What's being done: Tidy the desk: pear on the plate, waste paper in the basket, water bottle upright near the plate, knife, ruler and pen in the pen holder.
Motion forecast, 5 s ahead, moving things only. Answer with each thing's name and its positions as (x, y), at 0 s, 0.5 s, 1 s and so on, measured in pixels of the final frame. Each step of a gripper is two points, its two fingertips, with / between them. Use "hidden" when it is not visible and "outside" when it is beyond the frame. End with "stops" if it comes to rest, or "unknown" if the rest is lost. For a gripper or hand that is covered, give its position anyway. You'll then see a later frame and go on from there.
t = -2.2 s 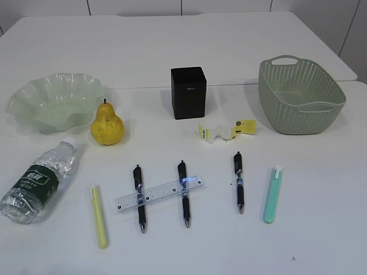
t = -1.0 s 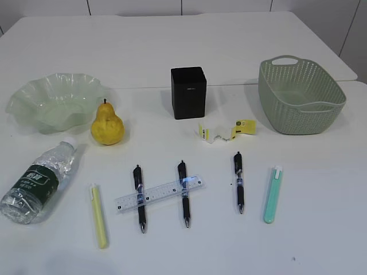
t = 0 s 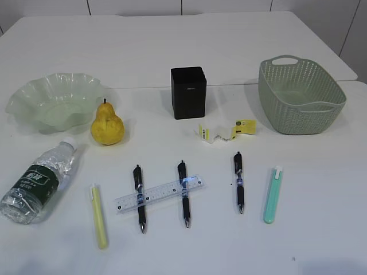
robot's left gripper: outside outside outside outside outside (33, 60)/(63, 57) (62, 66)/(92, 65) (69, 70)/(96, 70) (68, 72)/(95, 73) (79, 85)/(106, 86) (87, 104)/(113, 106)
robot's right gripper: outside outside outside outside outside (363, 97)/outside (363, 97)/outside (363, 97)/outside (360, 97)/outside (356, 96)/outside (355, 96)/outside

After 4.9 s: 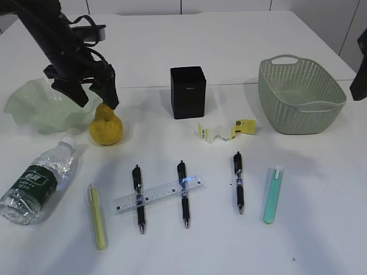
robot's left gripper: (86, 102)/(112, 104) (92, 104)/(118, 105) (97, 107)/(122, 108) (97, 108)/(122, 109) (97, 111)/(121, 112) (98, 115)/(122, 116) (100, 117)/(123, 118) (101, 116)/(121, 117) (99, 116)/(113, 118) (99, 117)/(110, 118) (101, 113)/(111, 114)
robot's right gripper: (355, 96)/outside (353, 96)/outside (353, 96)/outside (352, 77)/outside (353, 66)/outside stops

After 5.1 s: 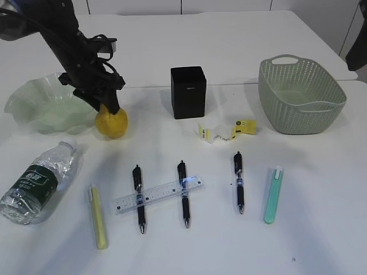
yellow pear: (111, 120) (123, 98) (127, 67) (74, 49) (36, 41) (43, 62) (51, 84) (56, 96) (58, 102) (60, 105) (62, 105)
robot's left gripper: (103, 109)/(113, 110) (119, 95)/(129, 94) (114, 55)/(125, 54) (70, 33)/(83, 33) (14, 23)/(28, 23) (30, 58)/(43, 57) (39, 74)/(51, 73) (44, 83)/(57, 82) (49, 95)/(61, 94) (49, 97)/(61, 95) (50, 99)/(67, 97)

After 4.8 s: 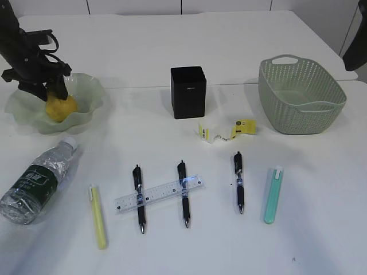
robot's left gripper: (48, 97)/(63, 96) (49, 96)/(68, 93) (46, 68)/(66, 64) (12, 20)/(36, 18) outside outside outside outside outside outside outside
robot's right gripper: (348, 66)/outside (347, 66)/outside (347, 66)/outside (347, 66)/outside (347, 66)/outside (340, 65)/outside (340, 65)/outside (338, 65)/outside (297, 84)/(329, 91) (257, 52)/(284, 56) (227, 82)/(250, 80)

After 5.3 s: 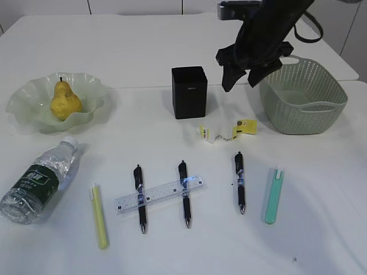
yellow and white waste paper strip: (228, 131) (228, 131) (228, 131) (228, 131) (228, 131) (228, 132) (218, 125) stops
robot's right gripper: (227, 89)/(249, 85) (227, 108)/(246, 101) (235, 115)/(252, 104) (236, 122)/(249, 109) (235, 124)/(248, 111) (234, 129)/(247, 117) (234, 134)/(247, 121) (230, 131)/(243, 118) (227, 126)/(240, 113) (226, 129)/(238, 116) (226, 129)/(238, 116)

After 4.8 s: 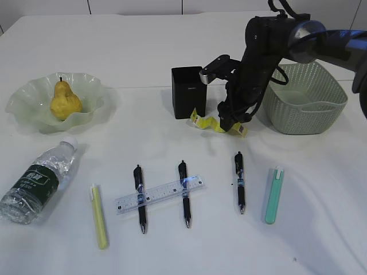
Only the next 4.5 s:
yellow and white waste paper strip: (218, 125) (218, 125) (218, 125) (217, 122) (216, 120) (217, 116) (220, 110) (223, 104) (234, 89) (247, 72)
robot's right gripper: (226, 128)/(238, 115) (226, 131)/(238, 118) (227, 133)/(239, 120) (229, 131)/(237, 121) (230, 132)/(238, 123) (230, 122)/(238, 114) (231, 114)/(239, 105) (234, 103)/(243, 94) (242, 88)/(251, 78) (259, 75)/(269, 65)

